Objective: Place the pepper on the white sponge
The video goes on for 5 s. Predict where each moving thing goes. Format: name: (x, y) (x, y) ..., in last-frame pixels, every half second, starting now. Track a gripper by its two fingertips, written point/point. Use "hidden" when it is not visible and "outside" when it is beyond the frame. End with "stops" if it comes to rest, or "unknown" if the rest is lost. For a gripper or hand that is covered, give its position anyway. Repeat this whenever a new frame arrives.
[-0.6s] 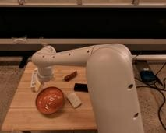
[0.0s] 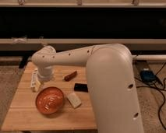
robot's right gripper: (37, 92)/(53, 82) (37, 92)/(53, 82) (37, 92)/(53, 82) (37, 92)/(53, 82) (40, 91)/(56, 82) (54, 85)/(70, 80) (61, 79)/(77, 76) (61, 79)/(76, 77) (63, 78)/(78, 77) (68, 78)/(76, 78) (71, 79)/(72, 79)

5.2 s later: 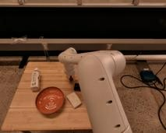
dark red pepper: (72, 76) (68, 78) (66, 85) (65, 92) (71, 98) (71, 101) (72, 101) (73, 101) (74, 101) (73, 102) (72, 102)
robot's right gripper: (71, 80)/(72, 79) (67, 81)/(68, 81) (63, 88)/(64, 88) (65, 95)/(66, 95) (70, 101)/(71, 101) (70, 104)/(71, 104) (70, 103)/(71, 103) (71, 104)/(74, 103) (67, 105)/(79, 103) (63, 104)/(81, 103) (62, 104)/(80, 102)

